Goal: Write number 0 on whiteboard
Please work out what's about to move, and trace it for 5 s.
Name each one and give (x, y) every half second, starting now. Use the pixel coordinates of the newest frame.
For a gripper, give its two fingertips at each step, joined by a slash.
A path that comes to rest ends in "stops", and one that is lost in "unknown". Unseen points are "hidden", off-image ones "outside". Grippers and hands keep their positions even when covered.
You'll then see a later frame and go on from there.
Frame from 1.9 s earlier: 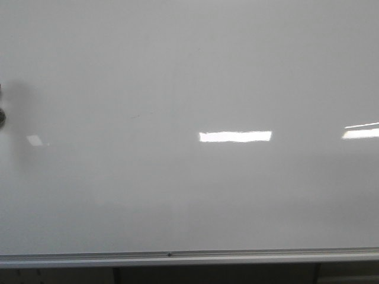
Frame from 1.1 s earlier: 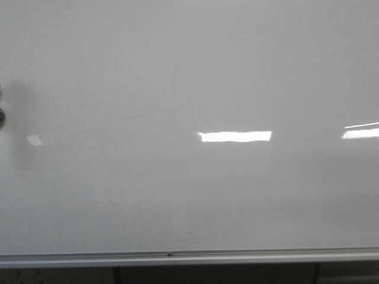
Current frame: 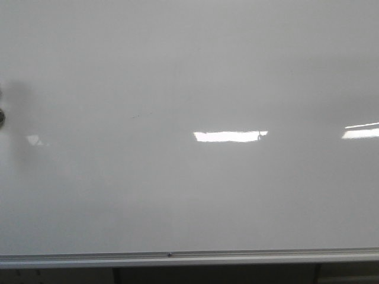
white marker with black tip and taped magnet: (1, 117) (1, 117) (1, 117) hidden (0, 119) (28, 134) (70, 158) (107, 174) (123, 174) stops
left gripper: outside outside outside (18, 115)/(28, 139) (21, 123)/(12, 142) (40, 149)/(33, 153) (68, 186)/(72, 172) (91, 220)/(104, 202) (104, 229)/(120, 207) (108, 226)/(124, 205) (105, 229)/(123, 206)
right gripper: outside outside outside outside outside outside outside (320, 7)/(329, 52) (238, 26)/(258, 77) (147, 83)/(183, 128) (162, 109)/(177, 125)

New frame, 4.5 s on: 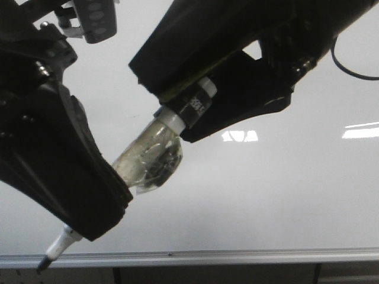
white marker with black tip and taped magnet: (125, 174) (124, 175) (145, 176) (284, 96) (358, 29) (336, 3) (309, 1) (309, 2) (311, 11) (312, 25) (333, 36)
left gripper: (108, 226)/(124, 205) (105, 229)/(123, 206) (111, 230)/(133, 198) (117, 227)/(138, 195) (118, 218)/(138, 188) stops
right gripper: (147, 82)/(183, 128) (162, 109)/(177, 126) (179, 113)/(191, 127) (306, 62)/(315, 70) outside outside outside outside outside (322, 3)/(329, 6) (335, 10)/(344, 15)

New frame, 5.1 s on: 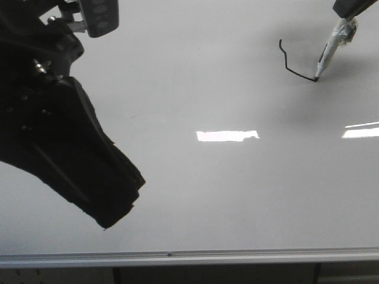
white marker with black tip and taped magnet: (336, 38) (343, 21) (336, 7) (316, 5) (295, 3) (280, 3) (270, 23) (230, 51) (208, 51) (185, 74) (120, 113)
left gripper: (118, 217)/(139, 187) (119, 217)/(140, 187) (119, 216)/(140, 187) (120, 215)/(140, 186) (120, 215)/(141, 185) (125, 210)/(146, 180) (170, 154)/(172, 154) (218, 84)/(196, 129) (216, 85)/(206, 113) (189, 109)/(183, 122) (117, 146)/(118, 135)
right gripper: (338, 12)/(346, 17) (346, 0)/(353, 0) outside outside outside outside outside (248, 0)/(269, 4) (240, 0)/(258, 0) (239, 0)/(256, 0) outside

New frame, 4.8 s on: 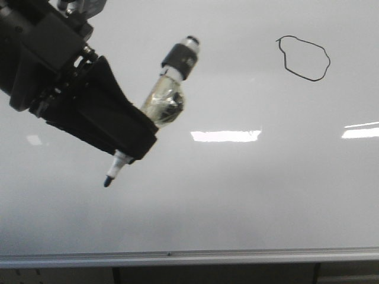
white marker with black tip and taped magnet: (151, 111) (66, 116) hidden hidden hidden hidden hidden hidden hidden hidden hidden
left gripper: (147, 148)/(148, 137) (66, 142)/(67, 131) outside outside outside outside outside outside outside outside outside

